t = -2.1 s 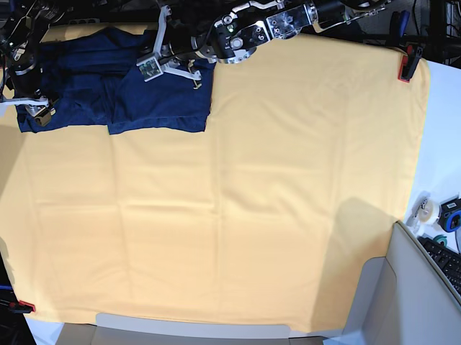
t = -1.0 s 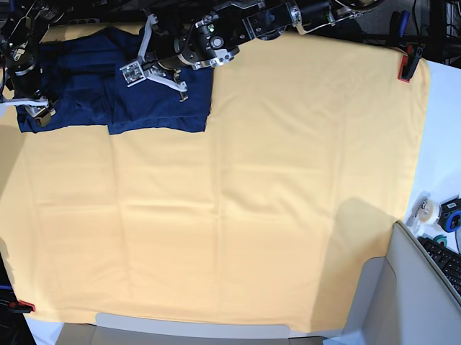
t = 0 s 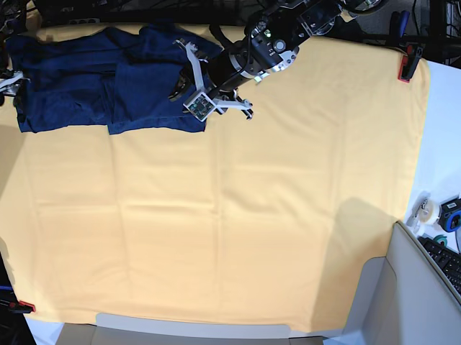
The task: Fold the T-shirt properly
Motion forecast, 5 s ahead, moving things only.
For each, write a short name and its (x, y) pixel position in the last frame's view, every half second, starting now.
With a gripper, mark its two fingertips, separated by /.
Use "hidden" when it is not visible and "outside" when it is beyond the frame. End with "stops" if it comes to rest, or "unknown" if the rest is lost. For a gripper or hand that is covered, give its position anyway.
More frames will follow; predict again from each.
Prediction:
navy blue T-shirt: (117, 82) (117, 82) (117, 82) (117, 82) (118, 82) (121, 81) (127, 80) (145, 80) (153, 80) (159, 80) (160, 81)
robot's left gripper: (183, 103)/(173, 92) (185, 95)/(175, 85) (185, 95)/(175, 85) (186, 95)/(176, 85) (188, 94)/(179, 85) (189, 94)/(179, 84) (186, 96)/(176, 86) (218, 125)/(206, 117) (226, 127)/(215, 118) (238, 136)/(225, 129) (243, 140)/(231, 133)
robot's right gripper: (28, 102)/(9, 99) (16, 83)/(3, 75) (30, 103)/(16, 97) (45, 98)/(31, 92) (49, 94)/(36, 89) (50, 91)/(49, 90) (59, 92)/(58, 92) (118, 98)/(116, 98) (145, 106)/(143, 107) (177, 107)/(175, 108) (208, 93)/(197, 103)

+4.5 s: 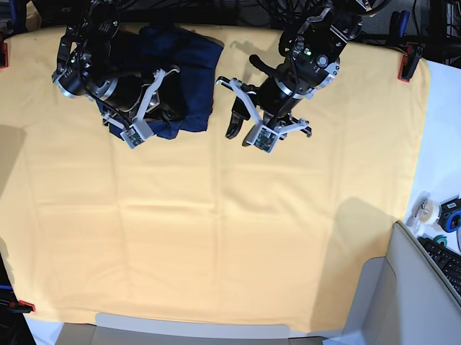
robot's right gripper: (177, 107)/(175, 108) (208, 93)/(197, 103) (202, 113)/(182, 127) (124, 106)/(104, 112) (113, 85)/(93, 92) (136, 77)/(118, 88) (140, 63)/(123, 75) (139, 55)/(123, 69) (156, 46)/(140, 60) (166, 53)/(164, 54) (210, 57)/(209, 59)

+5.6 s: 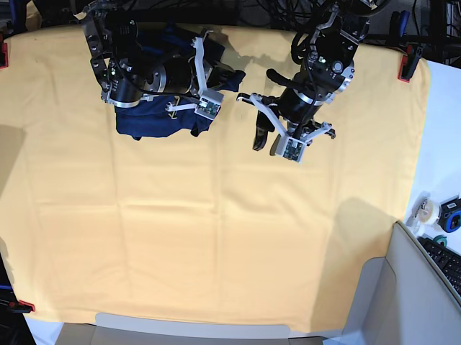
navy blue T-shirt: (168, 82) (169, 82) (170, 81) (170, 81) (170, 81) (171, 81) (170, 81) (170, 80) (173, 82) (178, 83) (177, 83)
robot's left gripper: (264, 147)/(251, 142) (264, 150)/(251, 145) (264, 150)/(251, 145) (246, 139)/(240, 136) (173, 99)/(169, 94) (198, 110)/(193, 107) (221, 132)/(216, 130) (189, 114)/(184, 112) (212, 123)/(207, 121) (242, 144)/(237, 142) (266, 134)/(255, 132)
robot's right gripper: (226, 67)/(226, 68) (228, 65)/(225, 72) (223, 79)/(216, 93) (152, 140)/(143, 146) (102, 115)/(102, 115) (109, 110)/(108, 111) (110, 111)/(110, 111) (136, 108)/(135, 108) (148, 104)/(147, 105) (146, 107)/(146, 108) (106, 139)/(91, 141)

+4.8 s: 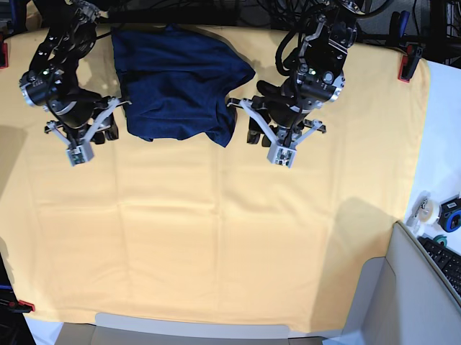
navy blue T-shirt: (177, 83) (177, 83) (177, 83) (179, 81) (179, 80) (179, 80) (179, 81) (178, 83) (177, 84) (185, 96) (189, 107)
robot's left gripper: (255, 140)/(245, 137) (276, 130)/(265, 127) (275, 119)/(264, 116) (265, 74)/(252, 72) (275, 66)/(262, 63) (241, 45)/(230, 41) (224, 51)/(213, 46) (221, 51)/(210, 46) (221, 50)/(218, 49) (241, 96)/(239, 95) (234, 133)/(232, 132)
robot's right gripper: (121, 128)/(112, 131) (123, 128)/(113, 128) (148, 132)/(138, 133) (157, 122)/(156, 123) (156, 122)/(154, 123) (157, 122)/(155, 122) (157, 122)/(155, 122) (157, 123)/(155, 123) (153, 129)/(151, 130) (135, 112)/(133, 112) (137, 85)/(135, 85)

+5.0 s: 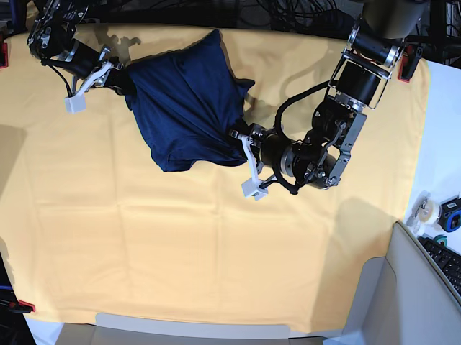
navy blue T-shirt: (189, 107) (187, 112) (185, 116) stops
robot's left gripper: (234, 133)/(232, 132) (213, 137)/(210, 135) (205, 149)/(202, 148) (206, 158)/(203, 156) (219, 167)/(208, 161) (239, 188)/(228, 183) (262, 134)/(251, 129) (199, 91)/(199, 90) (204, 90)/(203, 90) (223, 89)/(223, 89) (228, 100)/(228, 99)
robot's right gripper: (137, 85)/(135, 85) (141, 77)/(140, 77) (140, 73)/(139, 73) (143, 83)/(141, 82) (144, 88)/(134, 87) (120, 105)/(108, 103) (99, 139)/(87, 137) (141, 130)/(140, 130) (139, 104)/(139, 104) (128, 117)/(127, 117) (114, 135)/(113, 135)

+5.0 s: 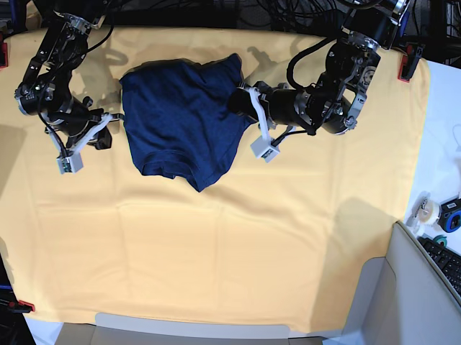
robot's left gripper: (228, 100)/(228, 99) (205, 151)/(205, 151) (217, 145)/(217, 145) (230, 145)/(230, 145) (276, 183)/(276, 183) (353, 104)/(353, 104) (355, 37)/(354, 37) (349, 15)/(349, 15) outside outside outside
robot's right gripper: (114, 135)/(113, 135) (136, 142)/(136, 142) (156, 154)/(156, 154) (141, 152)/(141, 152) (114, 185)/(114, 185) (93, 114)/(93, 114) (106, 32)/(106, 32) outside outside outside outside

